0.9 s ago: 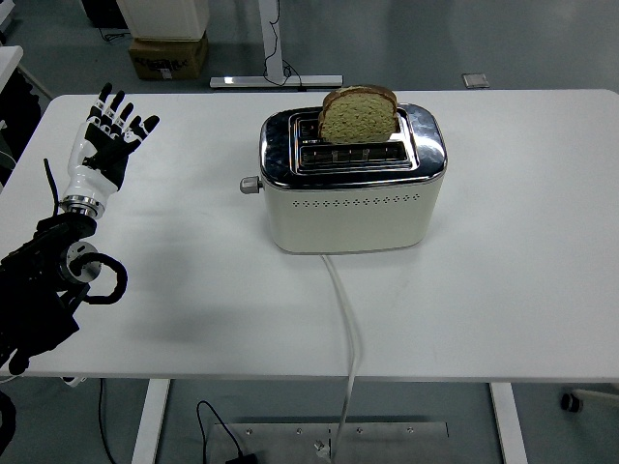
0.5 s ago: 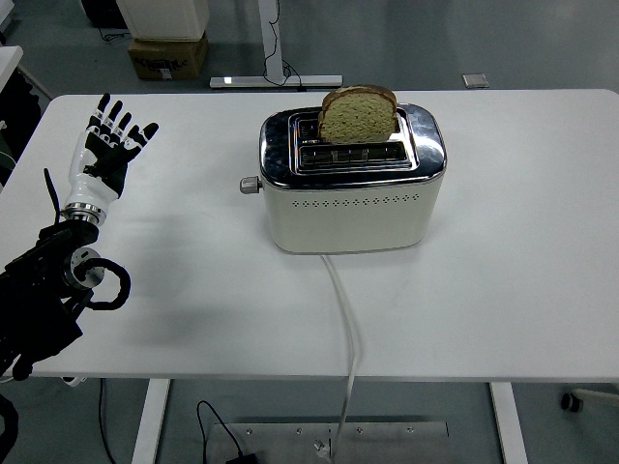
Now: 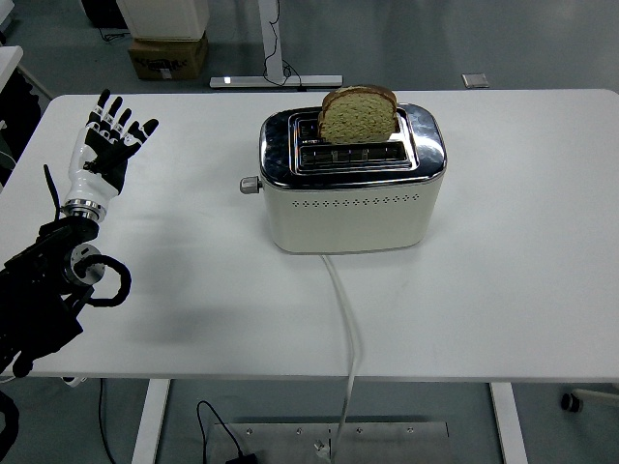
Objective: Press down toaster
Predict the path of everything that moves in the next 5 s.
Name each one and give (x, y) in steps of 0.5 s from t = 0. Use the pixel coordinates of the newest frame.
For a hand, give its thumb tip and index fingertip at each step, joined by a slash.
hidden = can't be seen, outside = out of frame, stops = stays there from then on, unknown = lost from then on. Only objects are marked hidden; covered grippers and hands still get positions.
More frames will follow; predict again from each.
black and white robot hand: (156, 122)/(106, 91) (146, 120)/(97, 82) (164, 143)/(126, 83) (188, 186)/(179, 103) (181, 217)/(196, 132) (176, 244)/(210, 160) (178, 253)/(219, 172) (186, 257)/(229, 176) (192, 264)/(236, 185) (192, 259)/(236, 179) (198, 260)/(243, 180)

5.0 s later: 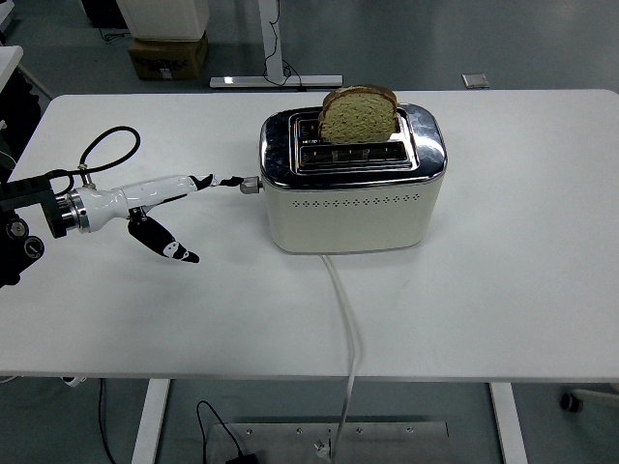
slice of bread: (358, 121) (358, 124) (359, 135) (360, 143) (359, 146) (359, 136) (356, 121) stops
silver toaster lever: (251, 185) (251, 187) (251, 195) (255, 202) (255, 207) (254, 201) (251, 187) stops
black and white robot hand: (198, 260)/(243, 180) (204, 262)/(249, 183) (208, 268)/(250, 190) (215, 276)/(256, 197) (212, 282)/(253, 204) (208, 286)/(247, 210) (204, 283)/(238, 207) (174, 233)/(180, 153) (146, 186)/(123, 115) (123, 150)/(86, 105) (128, 132)/(86, 105)

